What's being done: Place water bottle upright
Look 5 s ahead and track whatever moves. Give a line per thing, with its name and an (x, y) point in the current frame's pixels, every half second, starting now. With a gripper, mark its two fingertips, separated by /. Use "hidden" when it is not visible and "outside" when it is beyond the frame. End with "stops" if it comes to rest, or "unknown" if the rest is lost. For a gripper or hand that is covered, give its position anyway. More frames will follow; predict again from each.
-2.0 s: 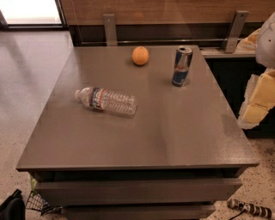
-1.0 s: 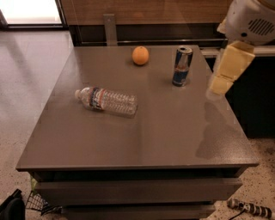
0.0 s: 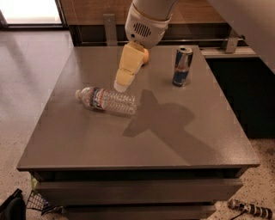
robot gripper with yellow fingers: (119, 89)/(140, 37) (103, 95)/(122, 44) (96, 95)/(116, 49) (93, 98)/(118, 56) (88, 102)/(118, 63) (84, 109)/(119, 71) (83, 119)/(121, 80) (88, 121)/(119, 85) (93, 118)/(112, 91) (95, 113)/(108, 94) (97, 108)/(109, 89)

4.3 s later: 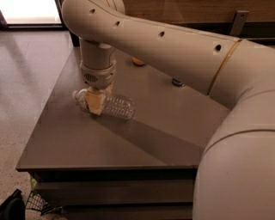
clear plastic water bottle: (104, 104) (105, 99) (106, 94) (107, 89) (107, 82) (106, 76) (101, 75) (94, 76) (92, 76) (84, 78) (78, 82)
robot gripper with yellow fingers: (95, 115)/(108, 95) (96, 110)/(109, 91) (98, 105)/(109, 87) (98, 100)/(109, 81) (97, 92)/(107, 74) (96, 85)/(104, 67) (90, 83)/(99, 65) (82, 85)/(92, 67) (80, 85)/(89, 67) (72, 86)/(82, 68) (66, 90)/(77, 72)

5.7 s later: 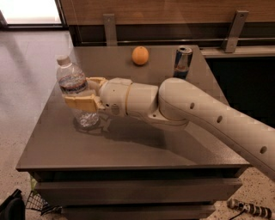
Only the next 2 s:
robot gripper with yellow fingers: (65, 101)/(77, 82) (69, 105)/(81, 87) stops

